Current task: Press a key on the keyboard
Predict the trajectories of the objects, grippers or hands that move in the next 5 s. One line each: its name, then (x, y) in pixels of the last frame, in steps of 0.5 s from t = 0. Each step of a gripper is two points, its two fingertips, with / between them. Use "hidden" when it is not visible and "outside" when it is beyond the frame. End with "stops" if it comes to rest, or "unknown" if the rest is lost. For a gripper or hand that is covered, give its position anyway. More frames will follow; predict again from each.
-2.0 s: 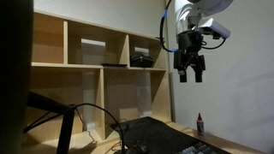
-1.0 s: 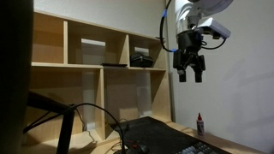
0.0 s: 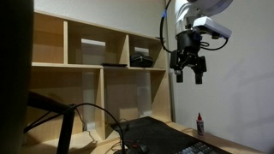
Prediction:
gripper: (197, 84)/(181, 83) (198, 88)/(181, 88) (221, 110)/(200, 111) (222, 111)/(201, 111) (237, 111)/(211, 115) (237, 111)/(211, 115) (237, 111)/(211, 115) outside/(261, 143) outside/(272, 143) outside outside

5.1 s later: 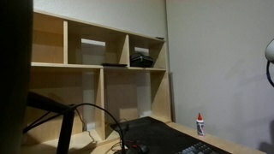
gripper: outside outside/(272, 117) outside/(256, 118) outside/(244, 122) (267, 143)/(236, 138) (267, 147)/(236, 142) outside/(223, 152) outside/(223, 152) outside outside outside

